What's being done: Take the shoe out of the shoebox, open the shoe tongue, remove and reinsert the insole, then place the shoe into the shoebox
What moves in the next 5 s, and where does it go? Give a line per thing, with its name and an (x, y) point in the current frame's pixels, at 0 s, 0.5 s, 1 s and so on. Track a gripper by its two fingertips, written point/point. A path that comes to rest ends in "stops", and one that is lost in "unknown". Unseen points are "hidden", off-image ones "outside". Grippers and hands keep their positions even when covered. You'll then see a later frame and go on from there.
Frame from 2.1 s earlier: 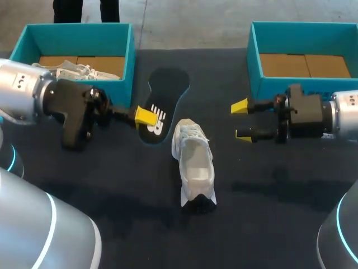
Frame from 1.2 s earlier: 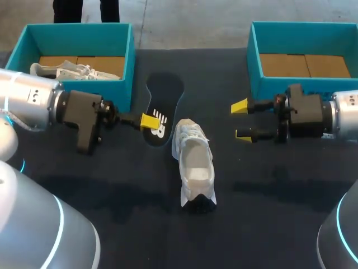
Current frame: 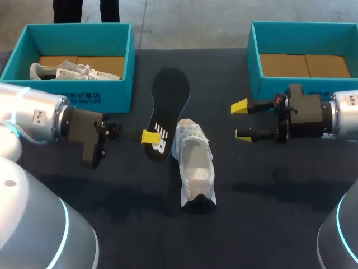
robot's right gripper: (231, 111)/(236, 133) (231, 111)/(236, 133) (233, 100)/(237, 121) (235, 90)/(239, 111) (226, 84)/(230, 105) (216, 80)/(220, 101) (198, 80)/(203, 103) (185, 78)/(190, 102) (175, 79)/(180, 97) (171, 82)/(175, 93) (173, 83)/(175, 91)

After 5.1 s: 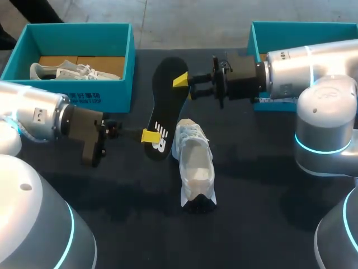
black insole: (167, 106) (167, 106) (168, 108) (173, 113) (179, 120) (178, 124) (175, 125) stops
robot's left gripper: (159, 138)/(159, 138) (159, 138)/(159, 138) (159, 138)/(159, 137) (155, 136)/(156, 135) (136, 132)/(136, 133) (120, 108)/(111, 115) (112, 83)/(94, 87) (113, 80)/(95, 84) (129, 73)/(105, 72) (150, 61)/(121, 57) (176, 50)/(142, 47)
robot's right gripper: (173, 84)/(175, 91) (173, 87)/(174, 89) (174, 89)/(175, 90) (178, 92)/(178, 93) (185, 101)/(186, 102) (186, 107)/(186, 108) (180, 108)/(180, 110) stops

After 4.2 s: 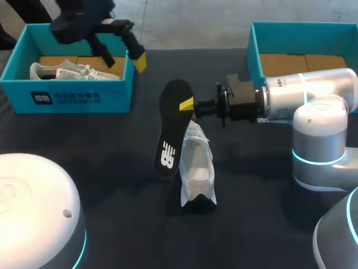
robot's left gripper: (138, 69)/(111, 67) (158, 51)/(126, 48) (184, 54)/(149, 51) (190, 52)/(155, 48) (180, 44)/(145, 45) (152, 48)/(122, 58) (139, 49)/(118, 66) (130, 47)/(122, 68) (129, 54)/(124, 76) (129, 73)/(129, 93) (144, 88)/(146, 107)

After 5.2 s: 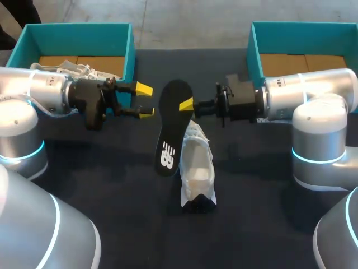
black insole: (173, 126) (173, 126) (173, 126) (174, 126) (175, 126) (174, 126) (173, 127) (164, 135) (157, 152) (167, 175) (177, 199)
robot's left gripper: (150, 92)/(151, 110) (163, 99)/(164, 109) (171, 101)/(172, 108) (174, 102)/(174, 106) (175, 104)/(175, 106) (176, 104)/(176, 105) (174, 104)/(174, 106) (165, 110)/(166, 112) (159, 125)/(159, 127) (163, 151)/(163, 153) (177, 172)/(177, 174)
robot's right gripper: (179, 108)/(180, 110) (179, 108)/(180, 109) (179, 108)/(180, 110) (179, 108)/(180, 109) (180, 109)/(180, 110) (179, 108)/(180, 112) (179, 99)/(186, 120) (203, 105)/(214, 127) (230, 112)/(243, 132) (252, 115)/(269, 134) (286, 118)/(306, 136)

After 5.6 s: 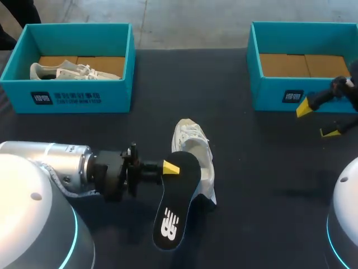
black insole: (177, 198) (176, 196) (177, 192) (181, 189) (178, 189) (179, 187) (183, 182) (186, 180) (189, 180) (191, 180) (194, 179)
robot's left gripper: (179, 172)/(179, 174) (180, 174)/(180, 176) (182, 172)/(182, 174) (187, 173)/(187, 175) (183, 180)/(183, 182) (185, 175)/(185, 177) (190, 173)/(190, 175) (191, 171)/(191, 173) (193, 172)/(193, 174) (193, 171)/(193, 173) (194, 168)/(194, 170)
robot's right gripper: (296, 116)/(317, 133) (311, 116)/(334, 132) stops

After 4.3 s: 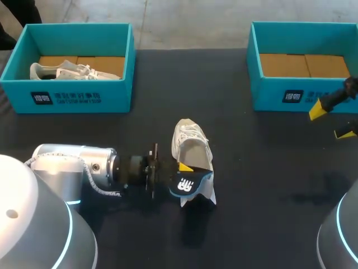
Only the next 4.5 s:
black insole: (190, 180) (192, 180) (195, 179) (197, 179) (198, 185) (199, 187) (199, 185) (199, 182) (197, 178) (197, 171)

